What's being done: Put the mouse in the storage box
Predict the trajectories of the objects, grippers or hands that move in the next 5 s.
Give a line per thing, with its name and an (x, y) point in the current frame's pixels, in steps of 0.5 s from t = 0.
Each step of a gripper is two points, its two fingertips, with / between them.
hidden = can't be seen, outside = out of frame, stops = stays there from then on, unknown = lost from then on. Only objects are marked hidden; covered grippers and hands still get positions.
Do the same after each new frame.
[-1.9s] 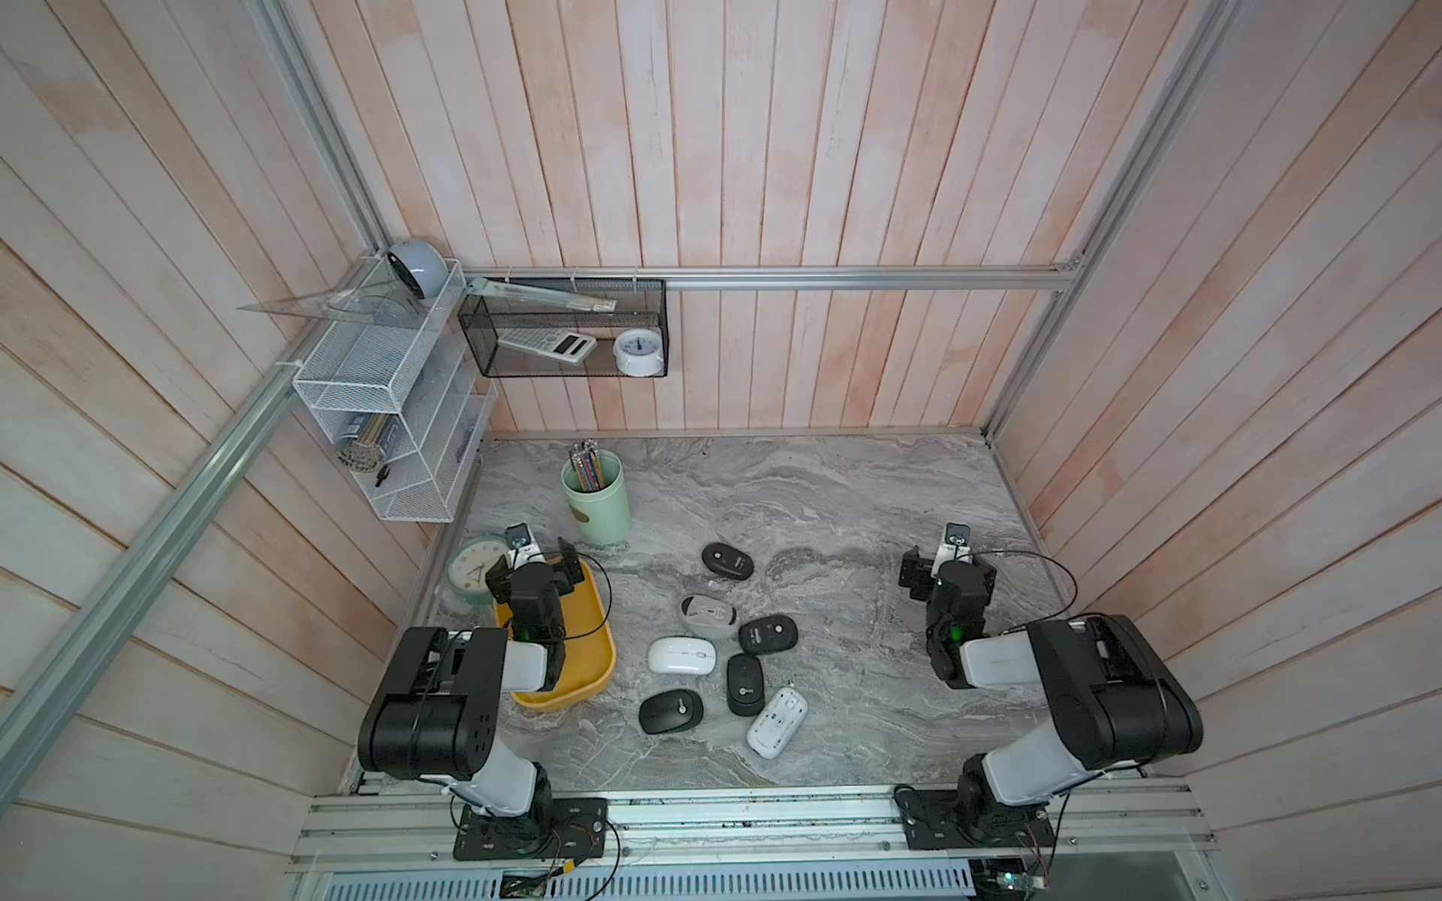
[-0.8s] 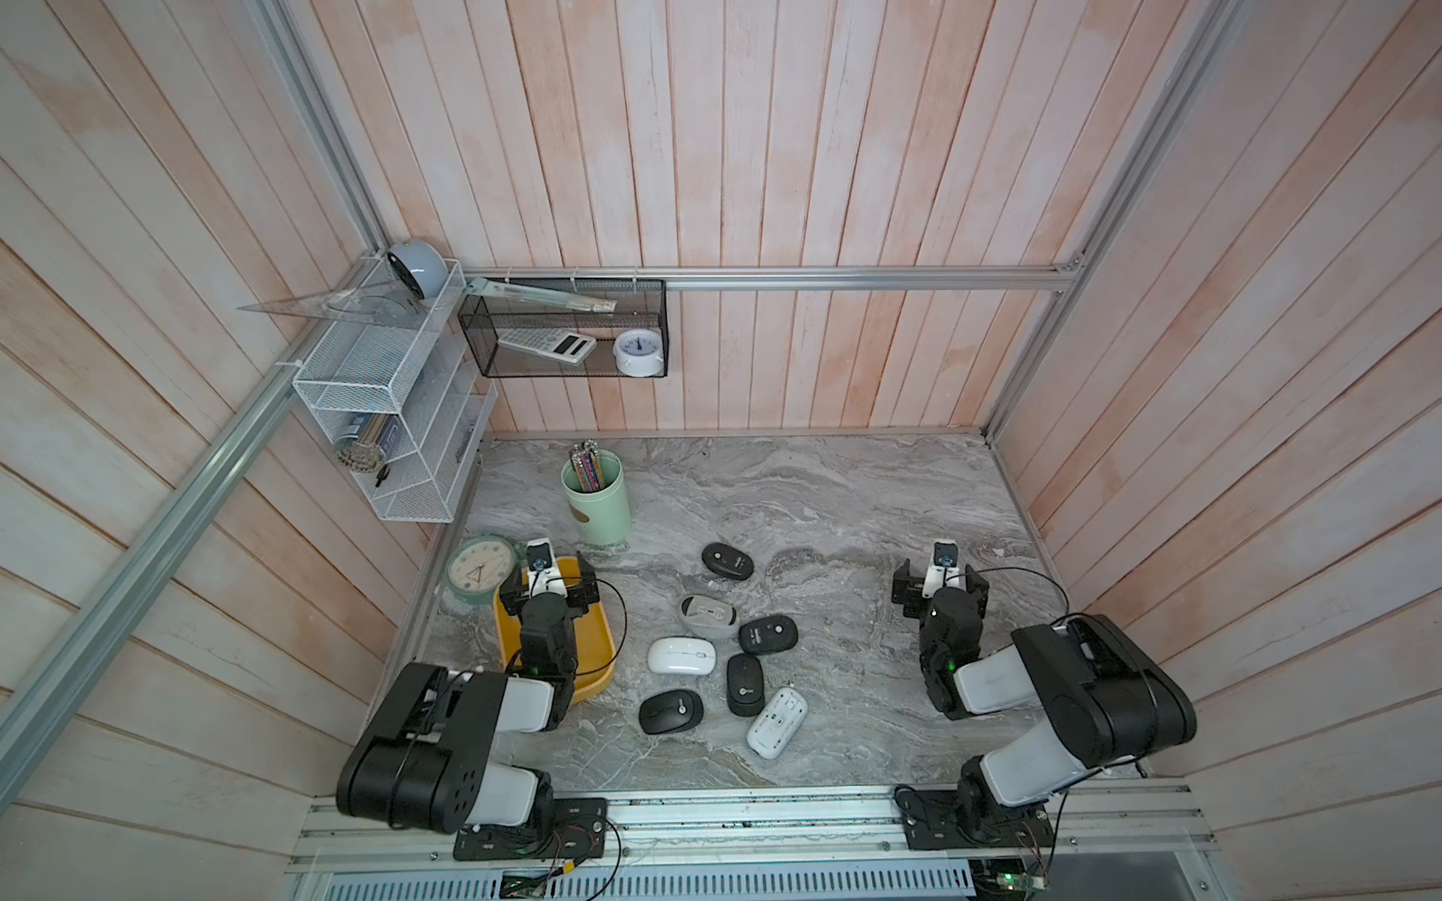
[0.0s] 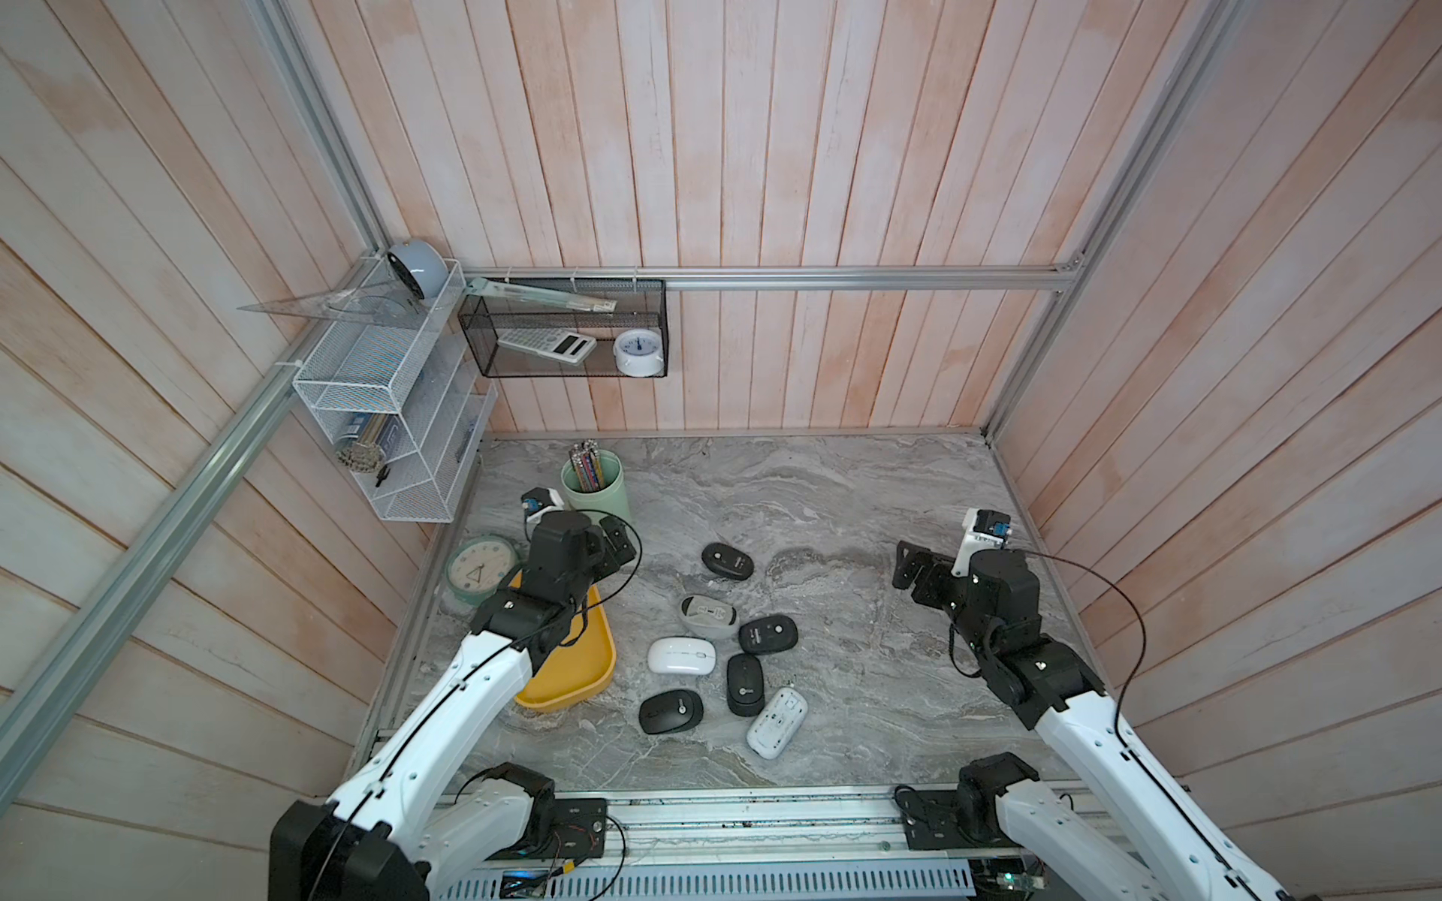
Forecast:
flat black mouse: (725, 559) (725, 559) (725, 559) (729, 557) (734, 554) (719, 555) (666, 562) (560, 601) (540, 619) (553, 616) (568, 609)
robot's left gripper: (571, 552)/(623, 524) (660, 559)/(707, 540) (692, 568)/(727, 551) (710, 568)/(738, 552) (727, 549)/(742, 540) (721, 550)/(736, 543) (669, 532)/(686, 525) (510, 603)/(528, 591) (509, 618)/(527, 609) (537, 606)/(554, 600) (553, 598)/(575, 589)
robot's right gripper: (899, 544)/(954, 559) (885, 597)/(939, 612) (877, 601)/(928, 614) stops

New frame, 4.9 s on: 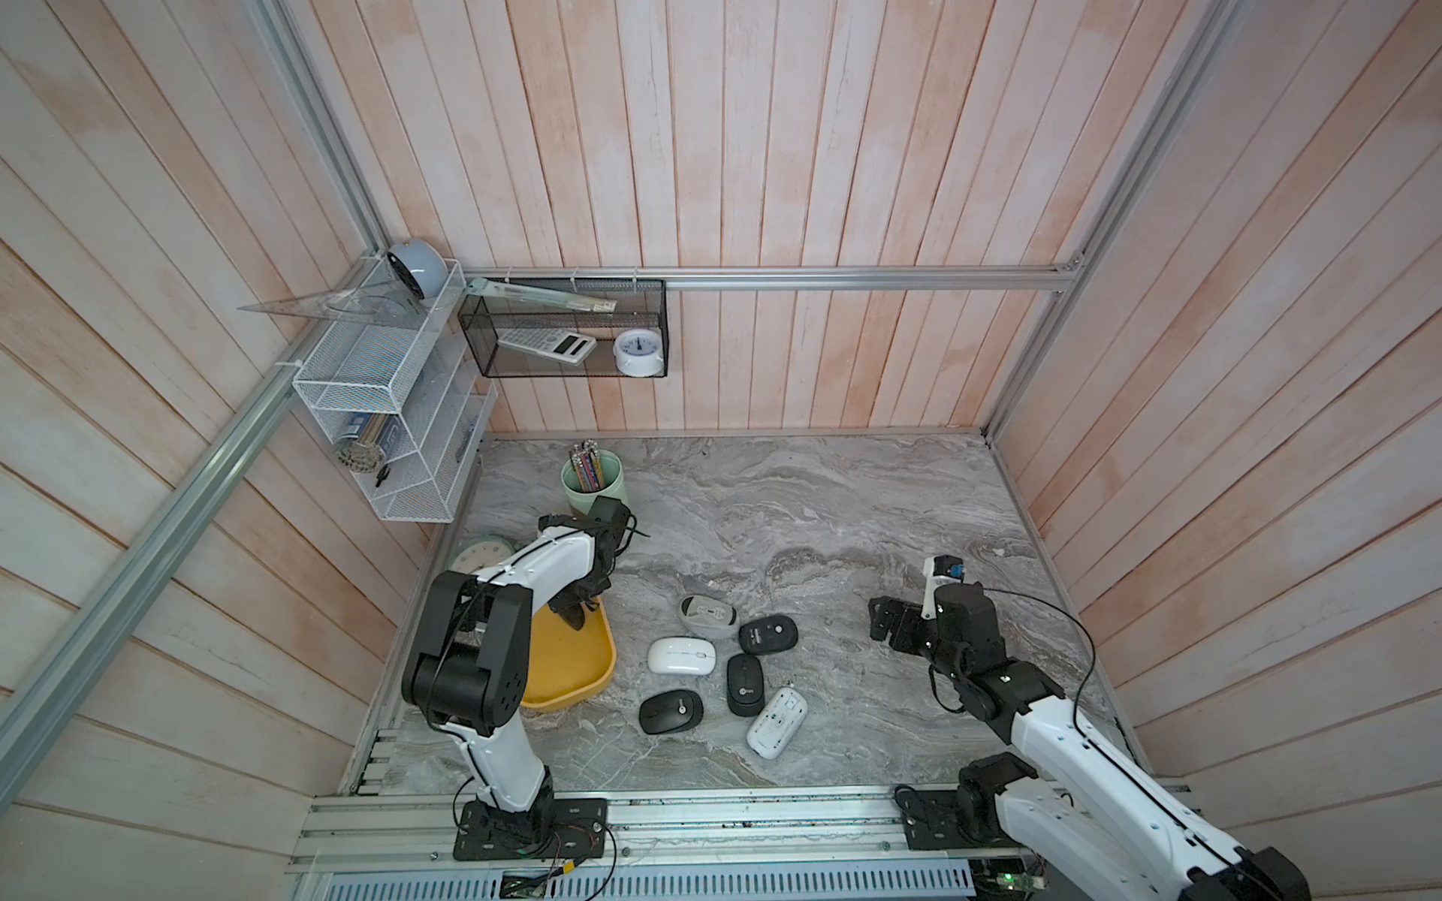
robot's left gripper: (551, 598)/(572, 590) (564, 594)/(579, 587) (542, 601)/(558, 594) (532, 612)/(554, 604) (543, 601)/(577, 589) (511, 589)/(558, 559) (434, 620)/(488, 569) (387, 637)/(446, 580) (385, 638)/(445, 581) stops
robot's right gripper: (871, 603)/(921, 615) (871, 603)/(921, 615) (871, 603)/(921, 615) (871, 603)/(921, 615) (869, 604)/(920, 615) (796, 619)/(847, 606) (708, 625)/(755, 597) (680, 634)/(723, 603) (691, 627)/(718, 606) (693, 615)/(712, 601) (677, 594)/(699, 582)

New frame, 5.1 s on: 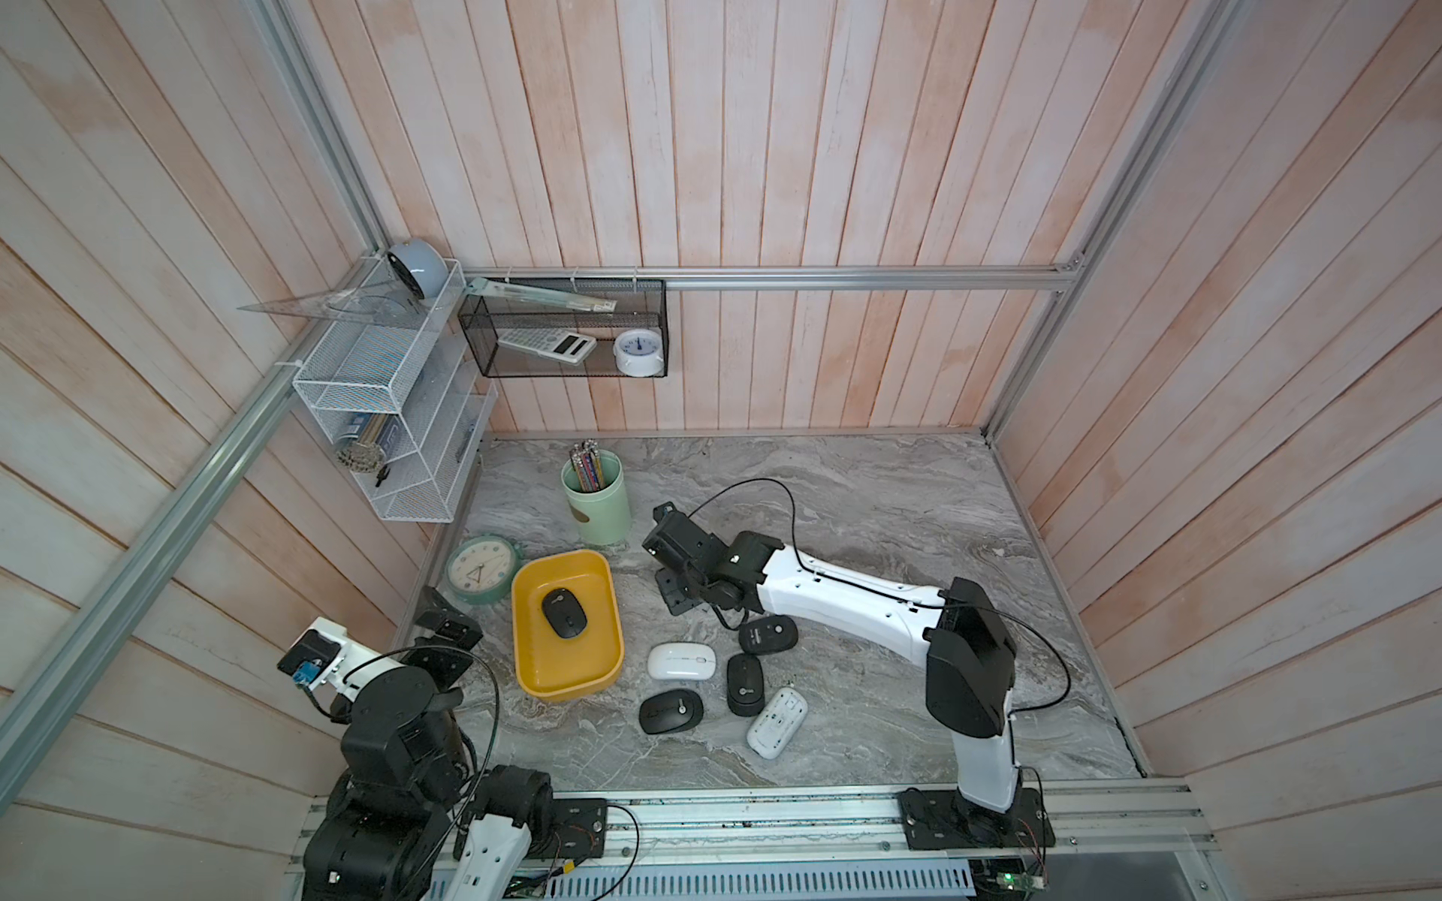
yellow storage box: (566, 624) (566, 624) (566, 624) (566, 624) (569, 624) (578, 621) (594, 615) (626, 592) (650, 580) stops
flat black mouse: (563, 613) (563, 613) hidden hidden (563, 613) (568, 611) (581, 607) (610, 591) (631, 582) stops
grey mouse: (683, 588) (588, 605) (551, 645) (550, 665) (559, 662) (573, 655) (597, 649) (647, 622) (673, 609) (676, 608) hidden
robot's left gripper: (372, 649)/(431, 588) (334, 689)/(386, 621) (333, 690)/(385, 621) (333, 690)/(386, 621) (335, 689)/(387, 620) (337, 686)/(390, 617) (344, 678)/(399, 610) (399, 639)/(457, 583) (492, 602)/(548, 563) (560, 620)/(620, 597) (613, 649)/(676, 649)
robot's right gripper: (666, 586)/(689, 574) (563, 605)/(585, 593) (520, 651)/(540, 639) (523, 667)/(543, 656) (533, 661)/(560, 650) (551, 651)/(591, 636) (589, 631)/(630, 615) (632, 596)/(671, 584) (673, 578)/(711, 567) (755, 590)/(797, 577) (835, 605)/(886, 594)

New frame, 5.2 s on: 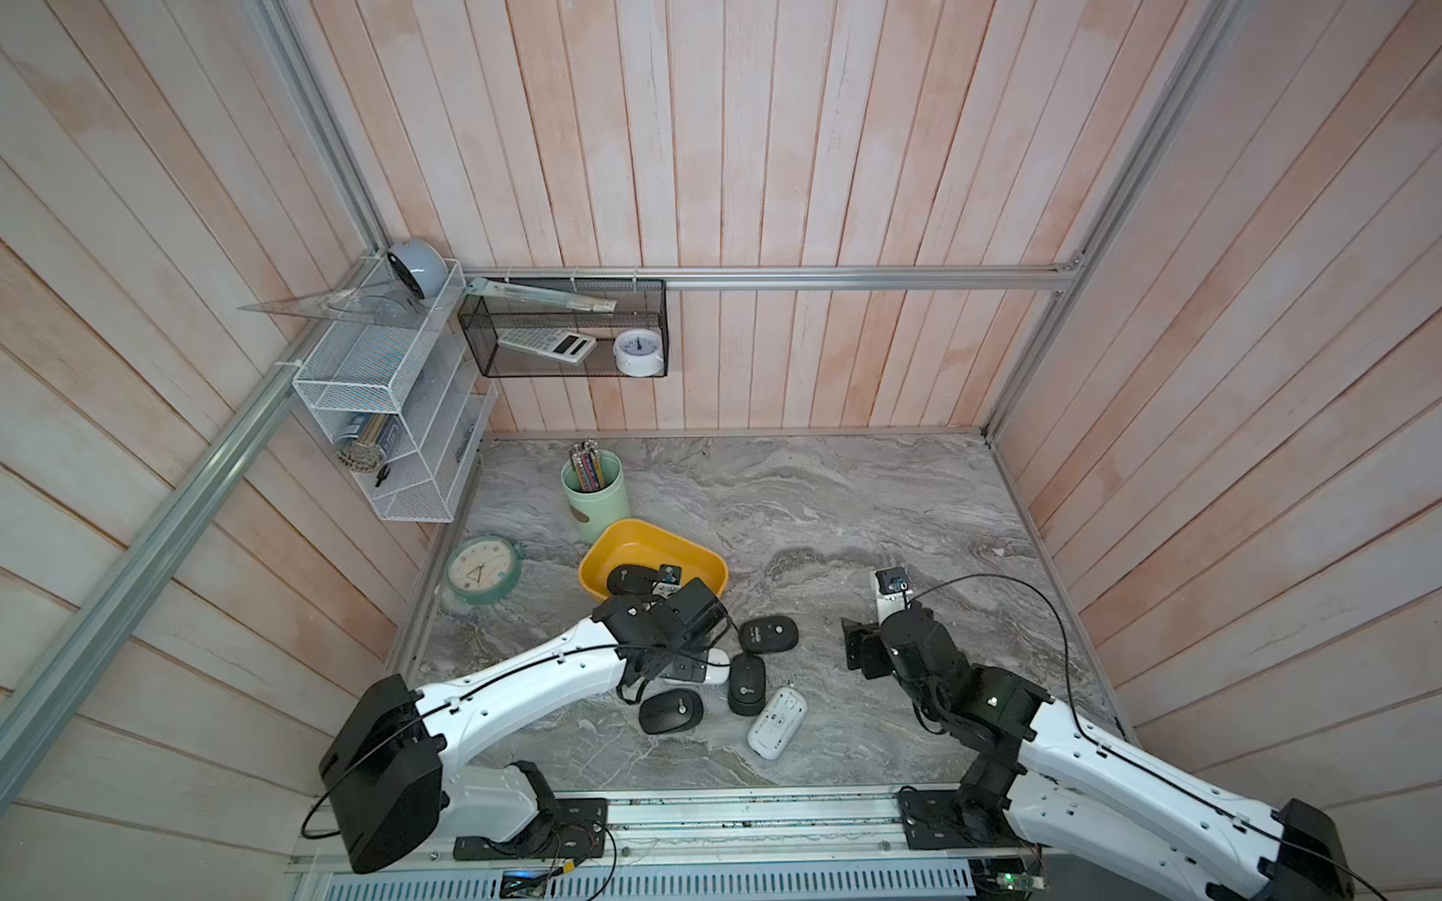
smooth white mouse: (694, 667) (694, 667) (691, 664) (688, 667) (691, 666) (691, 637) (685, 590) (682, 588) (689, 586) (696, 579) (701, 577)
robot's left gripper: (632, 646)/(692, 655) (654, 649)/(708, 673) (667, 644)/(717, 674) (677, 647)/(721, 674) (681, 655)/(715, 672) (697, 621)/(733, 634) (673, 571)/(710, 572) (666, 569)/(700, 568) (676, 570)/(709, 570) (677, 568)/(719, 566) (667, 564)/(713, 557)

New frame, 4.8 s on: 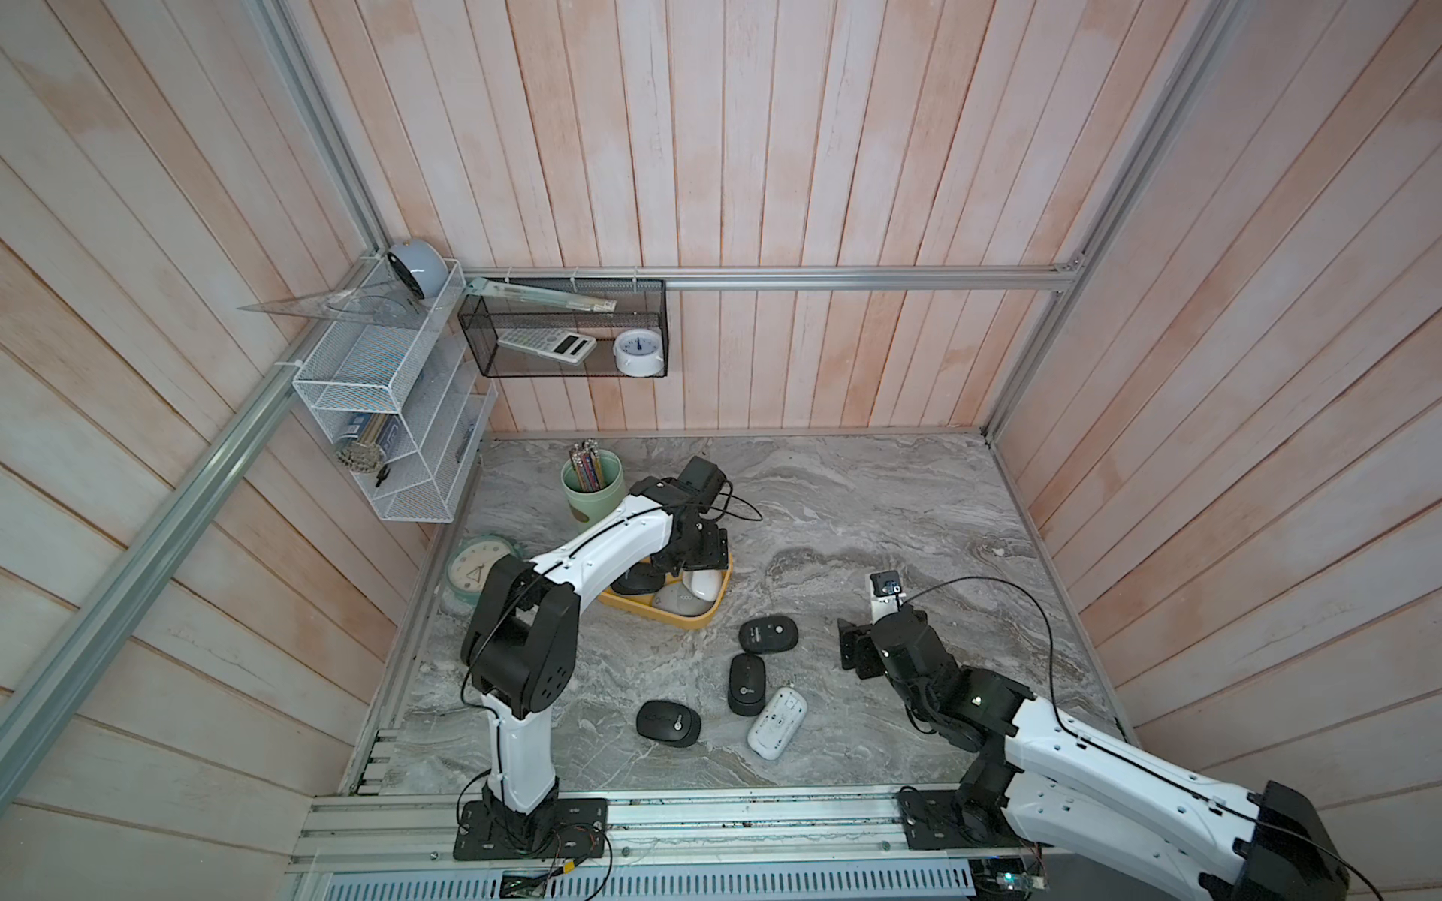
flat black mouse: (768, 633) (768, 633) (768, 633) (768, 634) (764, 640) (759, 642) (755, 640) (750, 642) (755, 616) (730, 573) (678, 548)
robot's left gripper: (675, 565)/(720, 562) (646, 570)/(691, 557) (633, 593)/(677, 581) (614, 592)/(656, 580) (613, 600)/(657, 588) (627, 603)/(668, 589) (629, 604)/(668, 590) (629, 603)/(668, 589) (612, 596)/(653, 584) (505, 578)/(557, 569) (488, 599)/(548, 591)
robot's right gripper: (839, 622)/(889, 612) (816, 623)/(864, 615) (792, 621)/(839, 613) (759, 626)/(803, 615) (753, 635)/(799, 622) (749, 643)/(794, 637) (741, 638)/(778, 636) (740, 626)/(758, 626) (749, 620)/(766, 618) (719, 549)/(737, 542) (675, 538)/(691, 525)

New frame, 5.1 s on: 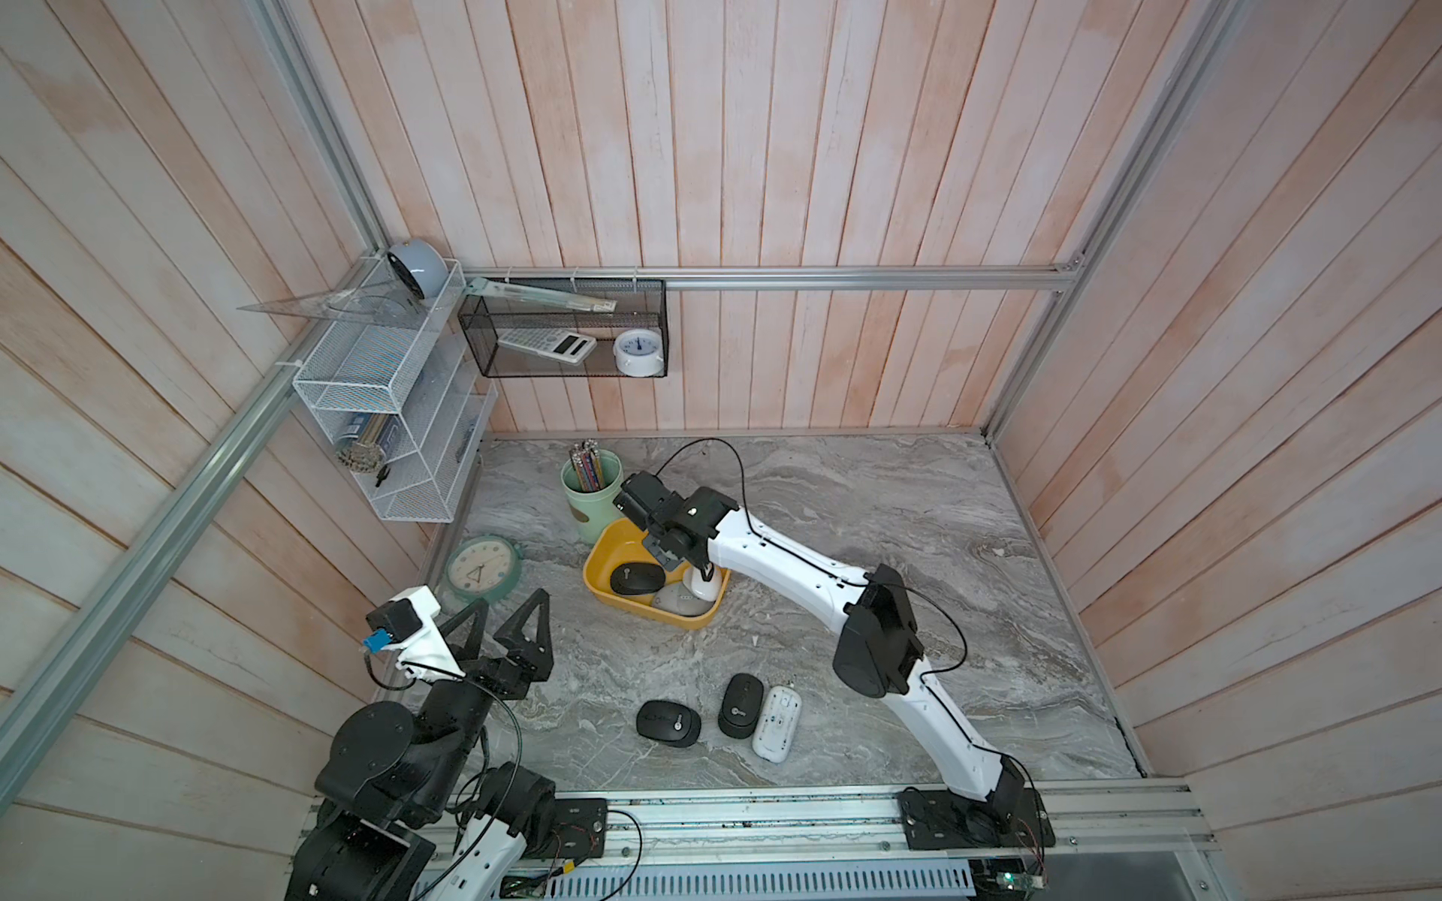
robot's left gripper: (486, 601)/(546, 592) (481, 604)/(542, 594) (479, 604)/(540, 594) (497, 595)/(560, 580) (589, 609)/(645, 591) (652, 656)/(709, 650) (700, 666)/(752, 672) (713, 682)/(758, 698) (714, 689)/(757, 707) stops
robot's right gripper: (669, 539)/(684, 526) (656, 542)/(665, 526) (640, 568)/(655, 533) (656, 544)/(691, 512) (775, 572)/(819, 575) (805, 605)/(847, 613) (840, 624)/(884, 632) (849, 630)/(894, 638) stops

